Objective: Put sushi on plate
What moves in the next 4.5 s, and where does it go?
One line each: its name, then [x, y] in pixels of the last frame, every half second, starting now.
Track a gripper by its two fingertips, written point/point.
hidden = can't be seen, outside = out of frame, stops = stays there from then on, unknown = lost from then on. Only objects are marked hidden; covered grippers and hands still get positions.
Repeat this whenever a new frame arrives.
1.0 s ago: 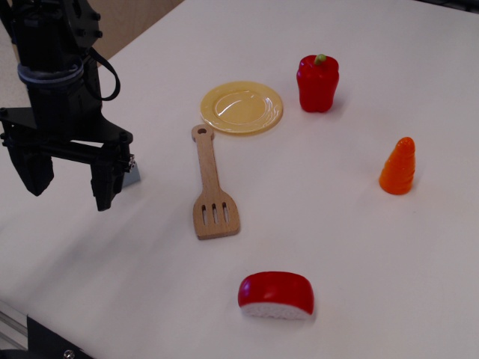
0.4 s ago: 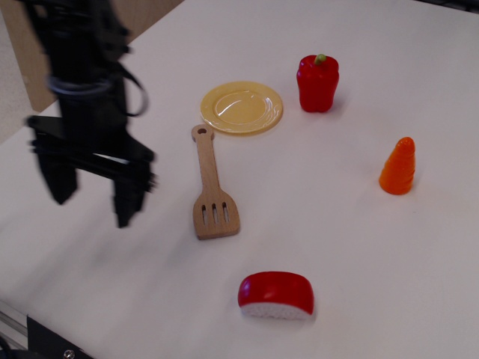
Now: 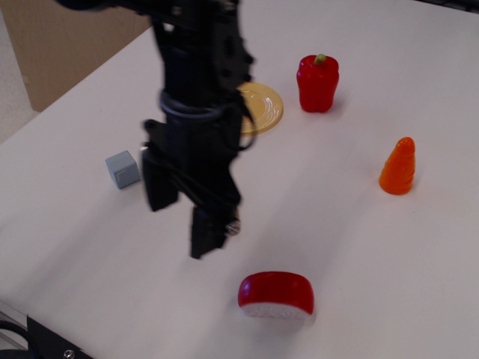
red and white toy sushi: [276, 296] [276, 296] [277, 295] [272, 278] [249, 227] [215, 148] [220, 119] [221, 103] [228, 103] [228, 103]
black robot gripper: [156, 209]/[197, 257] [244, 242]/[254, 296] [278, 266]/[271, 316] [274, 260]/[270, 305] [246, 215]/[254, 250] [205, 145]/[233, 165] [207, 118]/[239, 133] [207, 104]/[238, 116] [199, 105]/[244, 123] [192, 100]/[240, 123]

